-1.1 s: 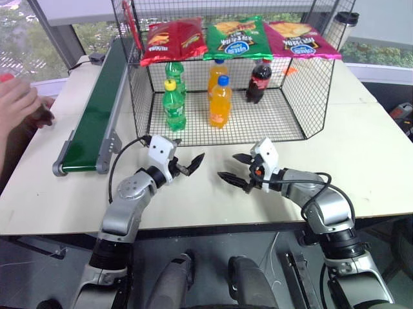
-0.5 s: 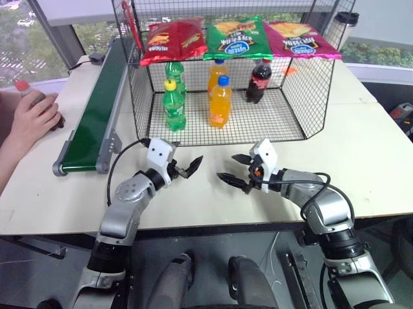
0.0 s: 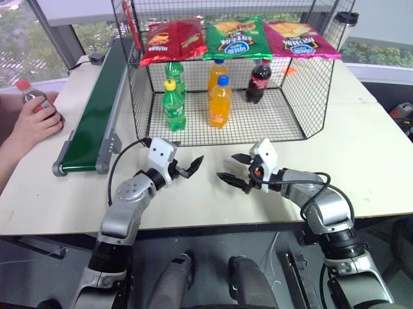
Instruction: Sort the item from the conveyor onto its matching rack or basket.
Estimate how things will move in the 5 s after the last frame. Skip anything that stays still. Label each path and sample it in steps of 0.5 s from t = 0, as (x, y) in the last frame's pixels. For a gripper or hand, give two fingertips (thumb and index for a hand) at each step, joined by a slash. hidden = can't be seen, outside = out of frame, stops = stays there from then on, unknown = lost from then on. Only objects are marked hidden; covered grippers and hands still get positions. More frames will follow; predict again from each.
cola bottle with red cap: (42, 106) (53, 90) (110, 39) (104, 50) (96, 63) (88, 83) (78, 107) (100, 123) (144, 129) (196, 146) (223, 149)
left gripper: (181, 142)/(205, 155) (182, 142)/(206, 155) (184, 145)/(207, 158) (179, 143)/(203, 156) (138, 130)/(168, 140) (71, 128)/(110, 128) (62, 130)/(100, 130) (87, 130)/(120, 134) (136, 132)/(162, 142) (192, 144)/(210, 161) (220, 149)/(236, 167)
right gripper: (231, 156)/(216, 173) (232, 155)/(217, 173) (232, 155)/(217, 173) (231, 154)/(216, 172) (222, 143)/(209, 167) (214, 134)/(201, 160) (216, 139)/(203, 164) (219, 137)/(206, 161) (222, 131)/(207, 155) (226, 124)/(210, 147) (225, 118)/(210, 142)
hand on the left: (34, 98)/(45, 98) (47, 83)/(61, 81) (102, 28)/(116, 26) (48, 28)/(66, 36) outside outside outside outside outside outside outside

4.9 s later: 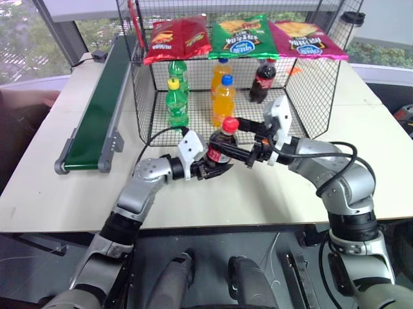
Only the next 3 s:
cola bottle with red cap: (221, 147) (225, 151) (227, 152) (241, 135) (255, 120) (261, 112) (267, 105)
left gripper: (217, 147)/(234, 164) (221, 149)/(238, 167) (223, 148)/(241, 167) (207, 138)/(227, 159) (199, 123)/(221, 144) (200, 122)/(224, 140) (202, 120)/(227, 137)
right gripper: (226, 119)/(208, 142) (224, 120)/(212, 138) (223, 121)/(215, 133) (239, 105)/(229, 113) (257, 91)/(246, 97) (264, 85)/(252, 91) (272, 80)/(259, 86)

